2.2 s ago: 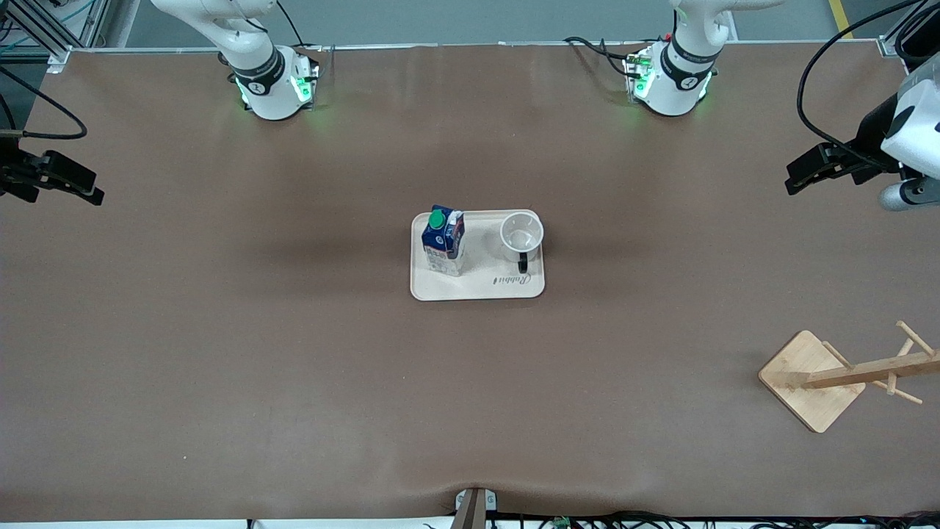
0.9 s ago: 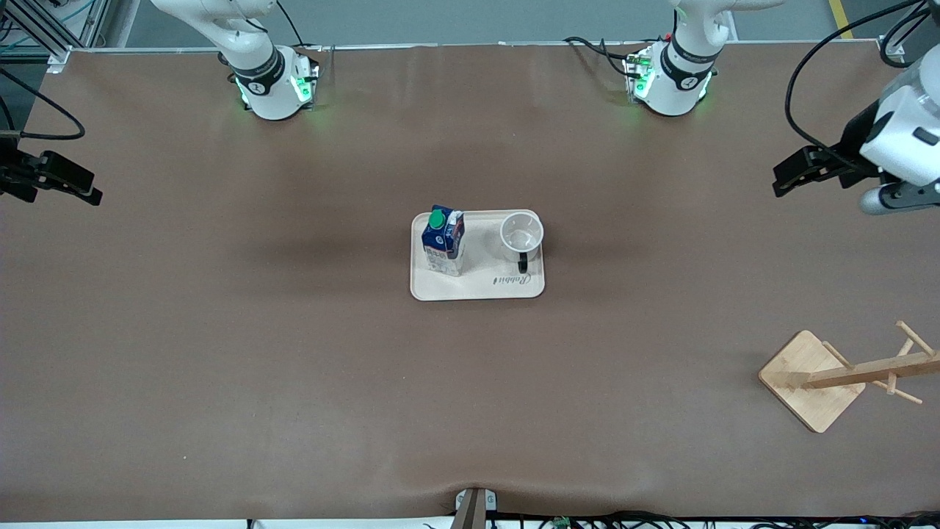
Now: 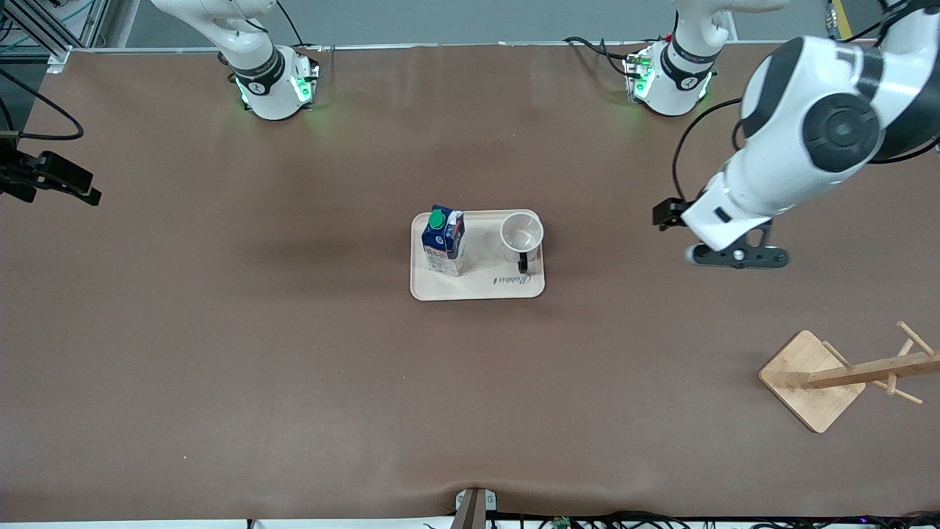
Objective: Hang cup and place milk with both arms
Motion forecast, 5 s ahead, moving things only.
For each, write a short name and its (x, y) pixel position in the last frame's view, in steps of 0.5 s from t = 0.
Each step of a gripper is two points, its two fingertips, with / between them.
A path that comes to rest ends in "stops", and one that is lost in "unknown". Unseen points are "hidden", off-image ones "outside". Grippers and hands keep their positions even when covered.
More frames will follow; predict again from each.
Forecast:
white smiley mug: (521, 237) (521, 237) (521, 237) (521, 237) (521, 237) (521, 237) (521, 237) (521, 237) (521, 237) (519, 253) (544, 282)
robot's left gripper: (664, 226)/(717, 228) (610, 243)/(658, 245) (586, 253)/(631, 253) (578, 258)/(623, 258) (562, 260)/(605, 260) (553, 254)/(595, 254) (532, 238)/(572, 237) (531, 238)/(563, 236) (528, 236)/(543, 235) (533, 241)/(536, 241) (559, 274)/(562, 274)
robot's right gripper: (36, 197)/(97, 200) (37, 198)/(97, 201) (48, 208)/(107, 211) (70, 227)/(126, 229) (85, 234)/(139, 235) (109, 222)/(161, 223) (147, 220)/(193, 223) (185, 225)/(231, 229) (225, 220)/(272, 220) (282, 216)/(328, 217) (337, 226)/(381, 232)

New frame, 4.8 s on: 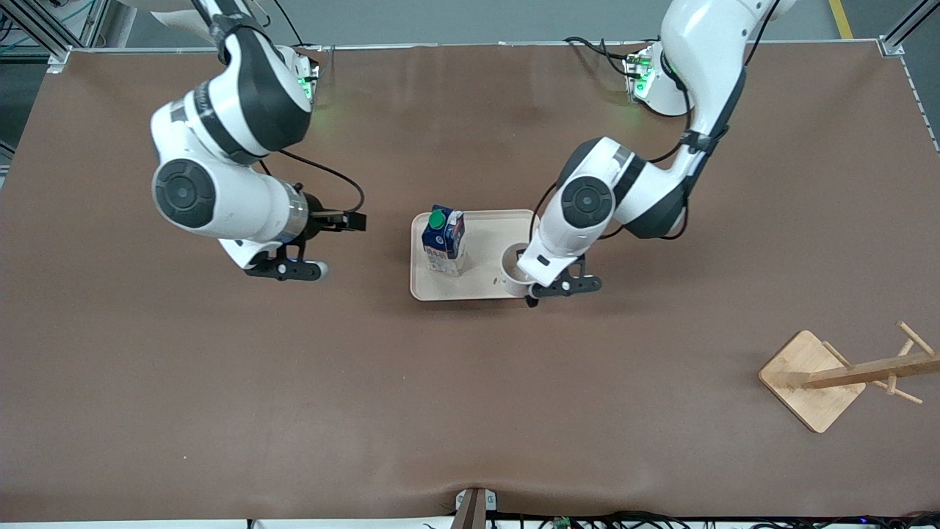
white smiley mug: (521, 269) (579, 302) (644, 321) (703, 316) (760, 303) (804, 294) (848, 285) (866, 288) (879, 294) (892, 300) (885, 327)
robot's left gripper: (541, 264)/(543, 263) (609, 298)/(612, 297) (667, 318)/(670, 318) (734, 315)/(738, 316) (803, 300)/(807, 301) (859, 290)/(864, 292) (888, 286)/(893, 288) (909, 291)/(913, 293) (923, 299)/(928, 301) (933, 306)/(937, 307) (931, 309)/(938, 311)
robot's right gripper: (313, 222)/(359, 224) (369, 221)/(412, 231) (406, 218)/(446, 231) (420, 220)/(460, 231) (416, 220)/(456, 232) (406, 218)/(447, 232) (422, 212)/(463, 224) (420, 217)/(461, 229) (424, 221)/(464, 232) (427, 233)/(458, 244) (435, 230)/(460, 240)

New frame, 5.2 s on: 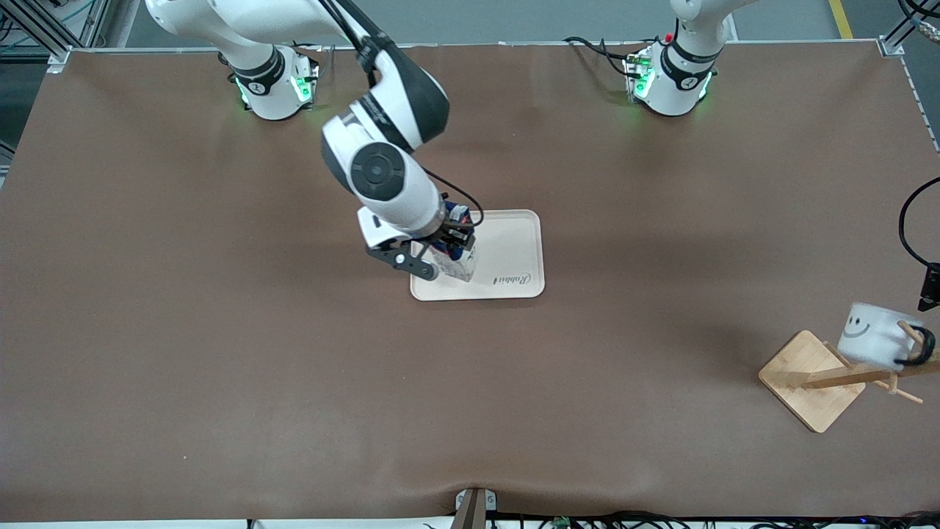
blue and white milk carton: (452, 244) (381, 250) (306, 260) (229, 260) (197, 255) (201, 245) (204, 235) stops
robot's left gripper: (926, 307)/outside (901, 284)/outside (870, 235)/(932, 239) (866, 229)/(928, 231) (854, 231)/(915, 231) (819, 234)/(880, 235) (841, 237)/(905, 234) (837, 210)/(905, 208) (828, 212)/(893, 210) stops
robot's right gripper: (433, 232)/(456, 241) (355, 239)/(378, 253) (275, 250)/(298, 266) (172, 261)/(199, 269) (150, 261)/(175, 265) (166, 240)/(190, 242) (176, 232)/(198, 233) (168, 229)/(206, 232) stops

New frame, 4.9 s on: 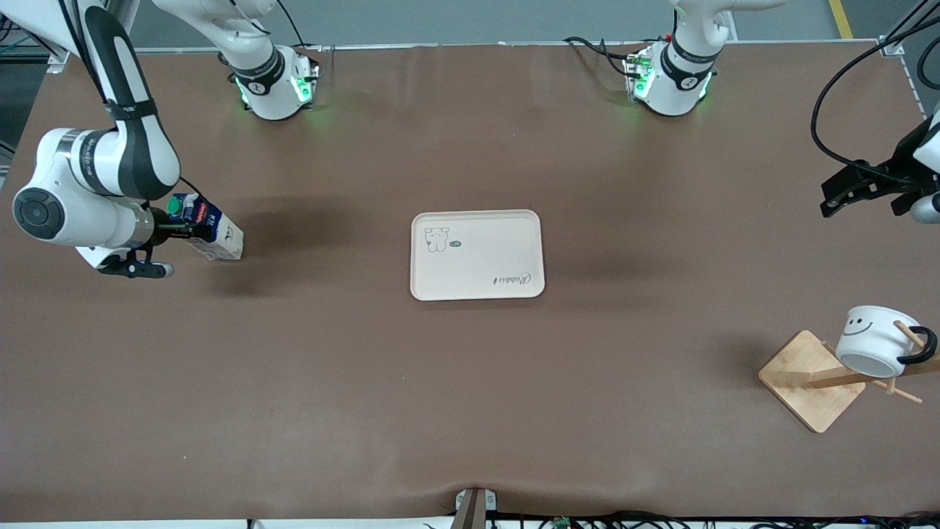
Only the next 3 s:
robot's left gripper: (826, 213)/(891, 210) (830, 213)/(894, 210) (825, 208)/(889, 205) (821, 206)/(885, 204) (811, 200)/(874, 199) (794, 200)/(856, 197) (787, 201)/(849, 197)
robot's right gripper: (166, 229)/(207, 232) (165, 230)/(206, 233) (139, 242)/(183, 245) (66, 257)/(125, 259) (51, 208)/(115, 211) (79, 193)/(137, 195) (61, 177)/(119, 181)

